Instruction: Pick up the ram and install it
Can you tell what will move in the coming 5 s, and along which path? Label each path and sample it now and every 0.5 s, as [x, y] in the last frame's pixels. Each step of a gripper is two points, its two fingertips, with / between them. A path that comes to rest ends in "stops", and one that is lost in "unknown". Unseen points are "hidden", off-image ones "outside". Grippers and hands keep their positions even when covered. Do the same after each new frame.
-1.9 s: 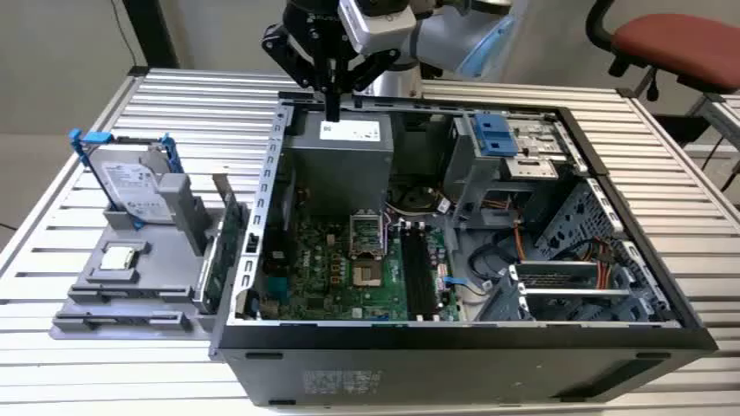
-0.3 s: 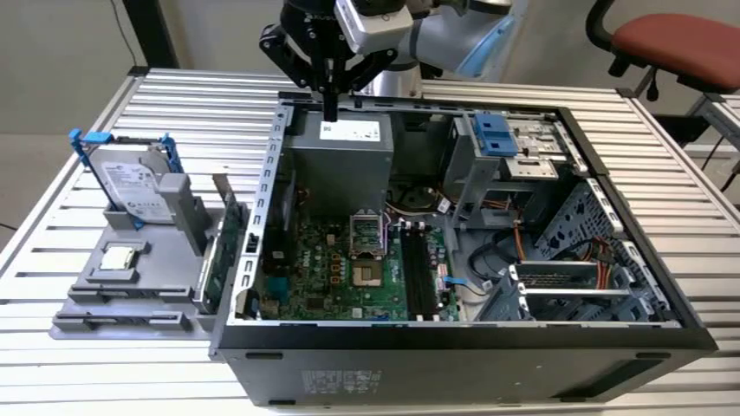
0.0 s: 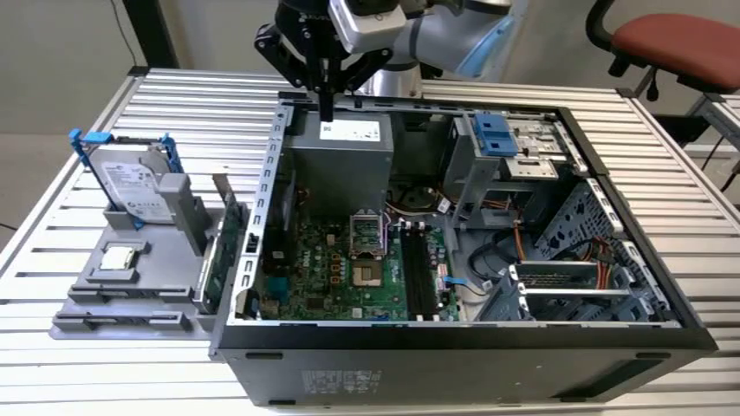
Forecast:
gripper: [327, 119]/[327, 119] [319, 118]/[319, 118] [310, 118]/[310, 118] [301, 118]/[301, 118] [291, 118]/[291, 118] [283, 117]/[283, 117] [275, 117]/[275, 117] [268, 117]/[268, 117] [259, 117]/[259, 117] [251, 117]/[251, 117] [242, 116]/[242, 116]

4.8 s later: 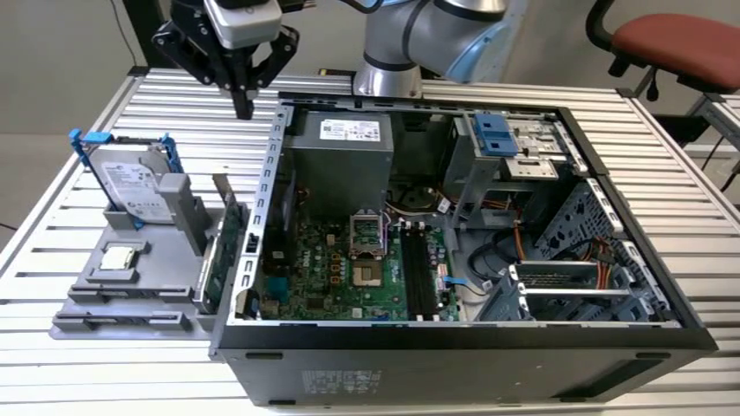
gripper: [246, 116]/[246, 116] [237, 116]/[237, 116] [231, 116]/[231, 116] [223, 116]/[223, 116] [215, 116]/[215, 116] [205, 116]/[205, 116] [198, 115]/[198, 115] [190, 115]/[190, 115] [179, 115]/[179, 115] [169, 115]/[169, 115] [159, 114]/[159, 114]

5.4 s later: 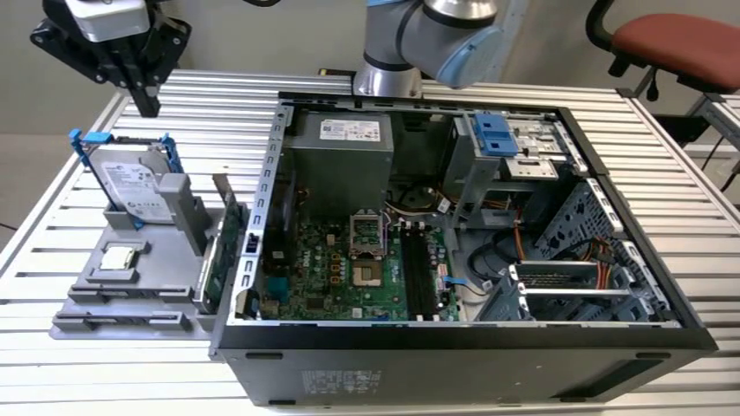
gripper: [151, 114]/[151, 114] [142, 114]/[142, 114] [131, 114]/[131, 114] [119, 113]/[119, 113] [108, 113]/[108, 113] [97, 113]/[97, 113] [89, 113]/[89, 113] [85, 113]/[85, 113] [85, 113]/[85, 113] [83, 116]/[83, 116] [80, 121]/[80, 121]

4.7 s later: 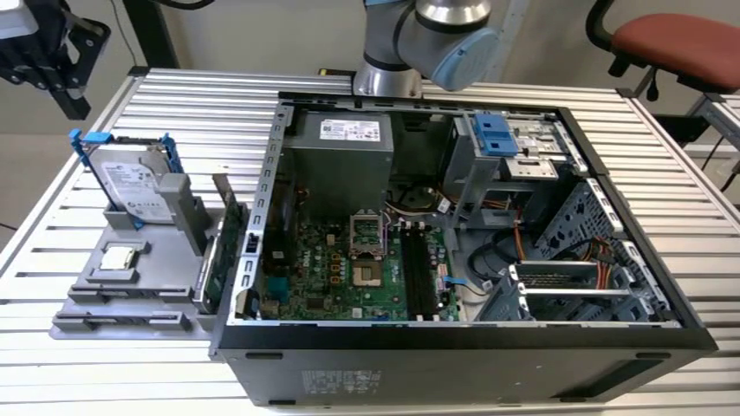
gripper: [82, 118]/[82, 118] [79, 123]/[79, 123] [75, 128]/[75, 128] [71, 134]/[71, 134] [66, 141]/[66, 141] [61, 148]/[61, 148] [56, 157]/[56, 157] [50, 166]/[50, 166] [43, 175]/[43, 175] [37, 184]/[37, 184] [32, 193]/[32, 193]

